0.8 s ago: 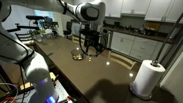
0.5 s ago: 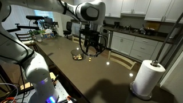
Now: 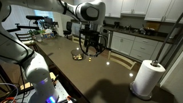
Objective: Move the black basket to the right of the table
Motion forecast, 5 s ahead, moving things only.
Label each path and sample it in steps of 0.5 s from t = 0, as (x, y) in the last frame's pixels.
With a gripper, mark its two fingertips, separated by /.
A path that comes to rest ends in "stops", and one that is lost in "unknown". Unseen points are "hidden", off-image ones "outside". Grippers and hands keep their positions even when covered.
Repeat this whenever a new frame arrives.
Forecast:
gripper: (96, 56)/(87, 53) (98, 56)/(89, 52) (100, 52)/(92, 50) (96, 49)/(88, 48) (93, 50)/(86, 48) (93, 50)/(86, 49) (89, 52)/(83, 49) (88, 52)/(82, 50) (86, 54)/(81, 52) (84, 56)/(79, 53) (85, 58)/(81, 56)

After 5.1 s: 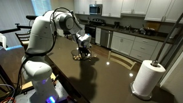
black mesh basket with blocks: (77, 55) (78, 55) (78, 54) (82, 52) (87, 51) (95, 51) (100, 55) (102, 59) (102, 64) stops
gripper: (84, 58)/(81, 56) (83, 56)/(83, 56) (83, 53)/(83, 53) (87, 50)/(87, 50) (93, 50)/(93, 50) (100, 52)/(100, 52) (107, 57)/(107, 57) (107, 61)/(107, 61) (106, 66)/(106, 66) (107, 64)/(106, 61) (106, 57)/(102, 53)

